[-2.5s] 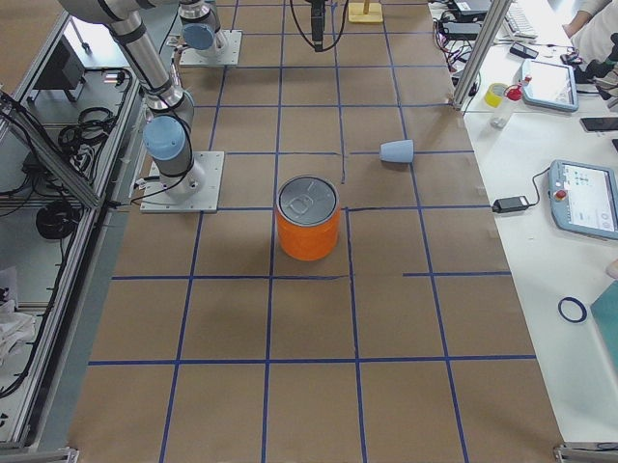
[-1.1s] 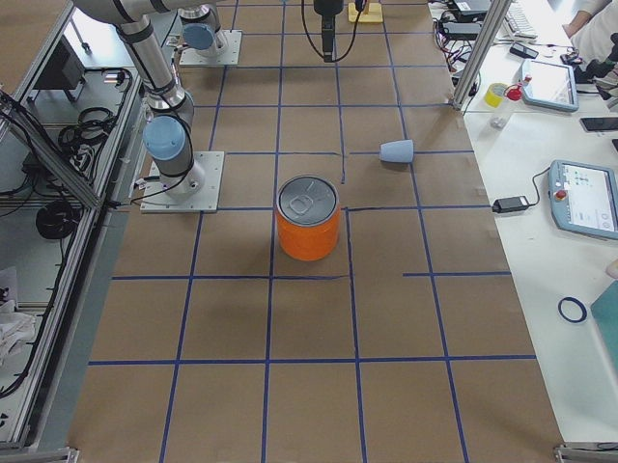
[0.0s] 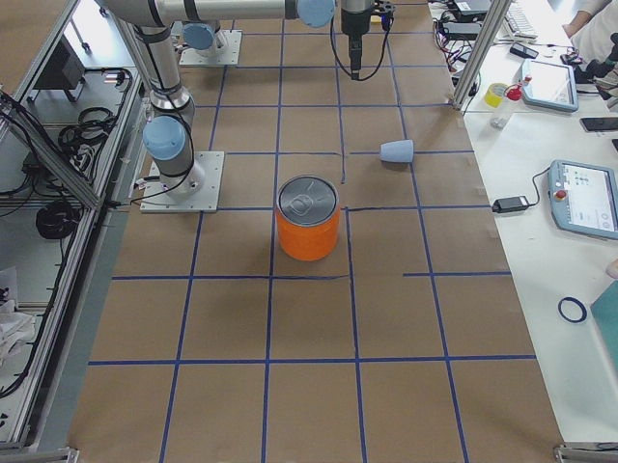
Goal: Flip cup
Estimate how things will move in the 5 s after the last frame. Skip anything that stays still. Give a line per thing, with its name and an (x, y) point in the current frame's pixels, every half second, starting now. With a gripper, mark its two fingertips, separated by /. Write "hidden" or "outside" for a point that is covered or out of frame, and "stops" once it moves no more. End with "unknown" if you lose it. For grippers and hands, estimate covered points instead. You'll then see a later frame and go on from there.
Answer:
light blue cup: (397, 151) (397, 151) (397, 151) (397, 151) (397, 151) (396, 151) (396, 151) (395, 149) (393, 147) (390, 140) (379, 116)
robot's right gripper: (354, 62)/(355, 80) (373, 75)/(374, 93) (395, 106)/(396, 124) (399, 129)/(400, 146) (400, 138)/(401, 155) (403, 142)/(404, 160) (402, 145)/(403, 162) (399, 151)/(400, 161) (397, 148)/(397, 153) (393, 144)/(394, 148) (382, 116)/(385, 120)

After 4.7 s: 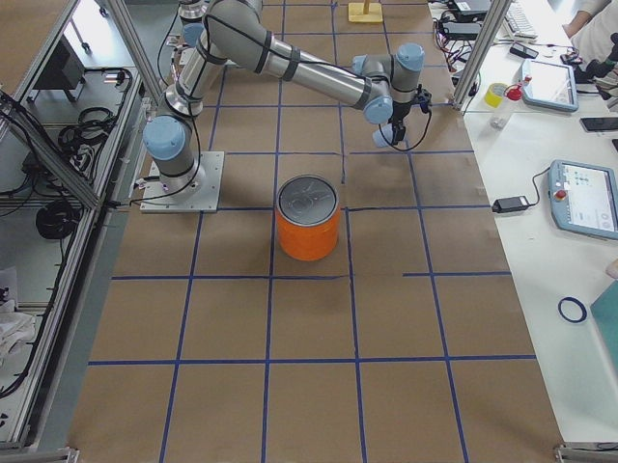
light blue cup: (388, 136) (374, 104) (361, 87) (353, 86) (347, 88) (341, 91) (338, 92) stops
robot's right gripper: (391, 136)/(392, 141) (376, 105)/(380, 108) (360, 86)/(365, 88) (349, 84)/(355, 84) (340, 89)/(345, 88) (337, 92)/(343, 91) (335, 96)/(341, 95) (333, 93)/(338, 92) (334, 95)/(340, 94) (329, 93)/(339, 92) (326, 90)/(347, 88)

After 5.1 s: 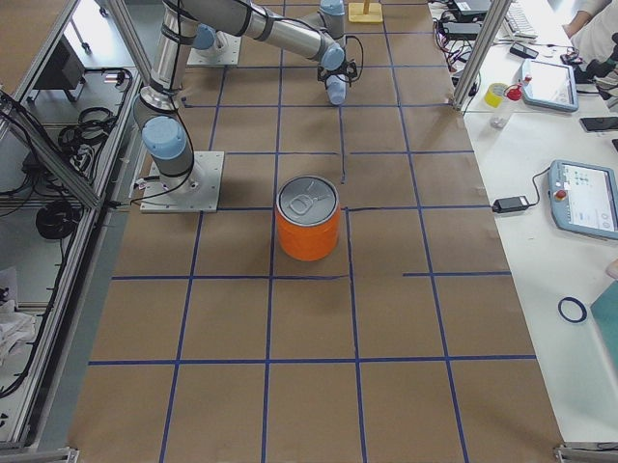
light blue cup: (336, 91) (338, 90) (339, 90) (339, 90) (339, 90) (339, 90) (340, 90) (349, 75) (362, 52) (370, 33) (373, 24)
robot's left gripper: outside outside/(332, 4) (341, 34)/(341, 36) (345, 61)/(348, 57) (339, 74)/(342, 68) (337, 79)/(339, 73) (339, 81)/(340, 80) (345, 76)/(345, 75) (362, 46)/(362, 47) (370, 26)/(370, 27) (371, 29)/(371, 29)
robot's right gripper: (327, 90)/(349, 88) (337, 87)/(359, 87) (346, 87)/(368, 90) (347, 80)/(367, 90) (339, 73)/(354, 89) (336, 73)/(344, 91) (336, 68)/(343, 87) stops

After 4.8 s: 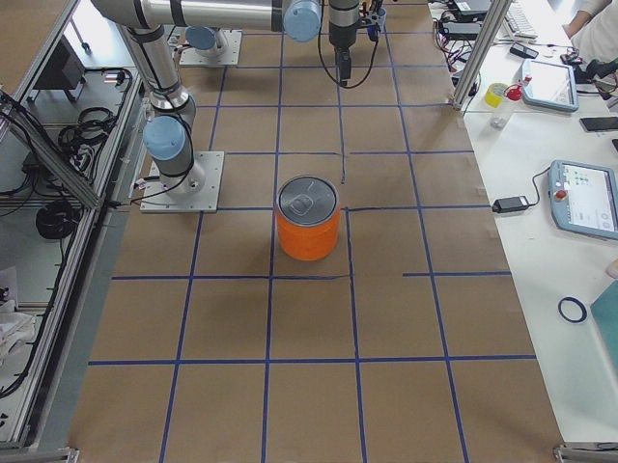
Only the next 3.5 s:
light blue cup: (376, 20) (367, 31) (361, 38) stops
robot's left gripper: (373, 25)/(373, 26) (365, 33)/(365, 34) (362, 36)/(361, 37) (364, 31)/(362, 35) (368, 15)/(361, 25) outside/(345, 0) outside outside

